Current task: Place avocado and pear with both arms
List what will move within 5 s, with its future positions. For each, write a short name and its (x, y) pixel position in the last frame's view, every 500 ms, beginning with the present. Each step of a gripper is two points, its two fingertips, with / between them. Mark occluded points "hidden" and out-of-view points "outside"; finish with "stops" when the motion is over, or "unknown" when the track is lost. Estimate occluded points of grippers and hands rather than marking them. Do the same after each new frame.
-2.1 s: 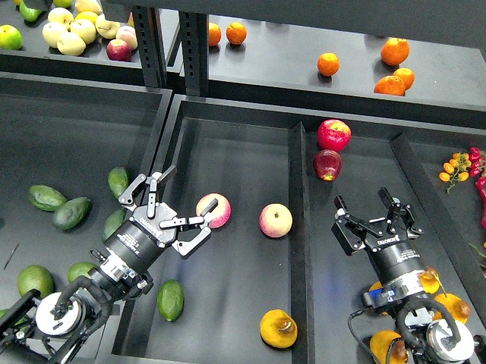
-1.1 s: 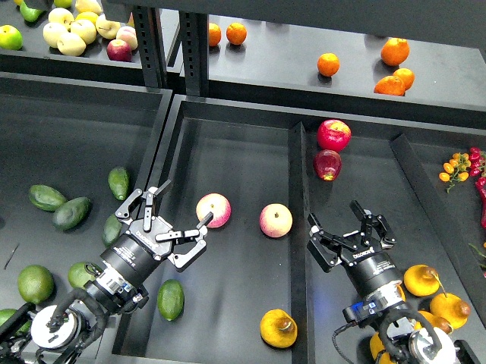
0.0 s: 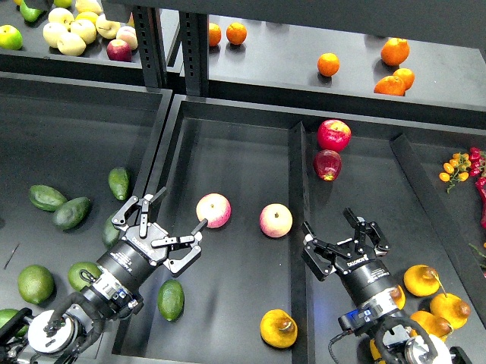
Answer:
robot's left gripper: (172, 198)/(207, 227) (177, 196)/(210, 229) (190, 210)/(202, 257) (212, 206)/(185, 242) (202, 241)/(159, 245) (215, 276)/(174, 266) (198, 290)/(157, 282) (186, 296)/(146, 292) (182, 295)/(141, 292) (181, 294)/(143, 293) (182, 296)/(148, 297)
robot's right gripper: (342, 217)/(305, 228) (339, 215)/(302, 226) (340, 192)/(303, 204) (358, 157)/(320, 166) (360, 136)/(322, 144) (361, 130)/(323, 138) stops

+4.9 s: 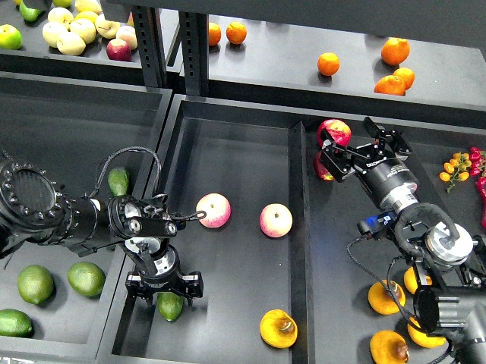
green avocado: (171, 300) (170, 301) (184, 301) (202, 260) (135, 194) (74, 216) (81, 230) (92, 246) (89, 243) stops
robot's left gripper: (182, 295)/(147, 296) (180, 298)/(153, 299) (184, 297)/(175, 298) (204, 259)/(194, 260) (129, 186)/(118, 189) (74, 210)/(63, 216) (91, 235)/(76, 241) (99, 238)/(73, 248) (105, 227)/(67, 242) (109, 161)/(82, 189) (144, 120)/(147, 161)
robot's right gripper: (361, 129)/(323, 138) (361, 126)/(322, 135) (360, 129)/(321, 138) (361, 125)/(321, 134) (360, 122)/(321, 132) (359, 128)/(320, 138) (358, 131)/(319, 141) (358, 134)/(319, 144) (358, 134)/(319, 144) (357, 136)/(318, 146) (351, 161)/(313, 173)

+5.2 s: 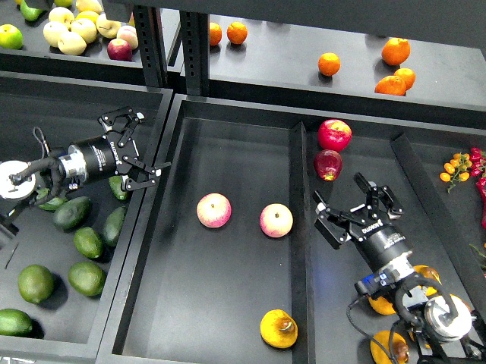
robot's left gripper: (154, 127)/(166, 168) (159, 167)/(189, 199) (147, 199)/(180, 228) (146, 206)/(179, 235) stops
robot's right gripper: (354, 183)/(317, 197) (378, 226)/(343, 249) (387, 240)/(362, 275) (371, 253)/(359, 293) (329, 273)/(328, 316) (308, 288)/(309, 331) (302, 295)/(305, 339) (290, 298)/(293, 340) (286, 305)/(287, 338) (284, 314)/(285, 330) (284, 323)/(284, 331)

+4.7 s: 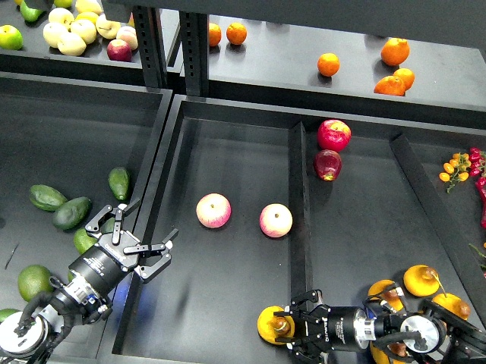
yellow pear: (276, 325) (276, 326) (276, 318) (332, 270) (346, 293) (346, 309) (346, 315) stops
robot's left gripper: (145, 208)/(178, 237) (145, 208)/(178, 237) (145, 209)/(178, 238) (147, 210)/(179, 239) (148, 212)/(180, 240) (148, 212)/(180, 241) (148, 212)/(180, 241) (146, 213)/(179, 242) (146, 216)/(178, 245) (145, 221)/(177, 249) (140, 223)/(174, 247)
robot's right gripper: (284, 316)/(284, 328) (283, 321)/(283, 328) (286, 268)/(284, 274) (350, 254)/(347, 261) (354, 301)/(351, 309) (355, 305)/(349, 324) (359, 297)/(347, 332) (364, 201)/(337, 234) (371, 207)/(337, 227) (356, 236)/(321, 249) (338, 236)/(304, 253)

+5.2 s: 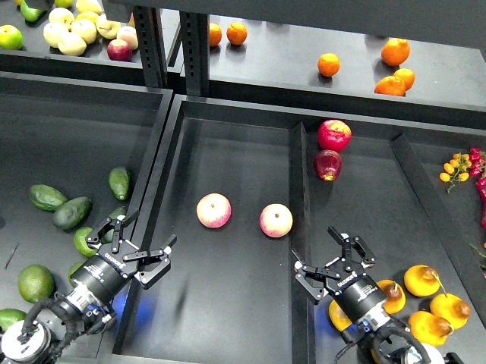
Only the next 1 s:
robot's left gripper: (145, 215)/(178, 240) (163, 172)/(197, 200) (168, 159)/(202, 188)
robot's right gripper: (325, 231)/(291, 251) (317, 198)/(282, 221) (326, 181)/(289, 202)

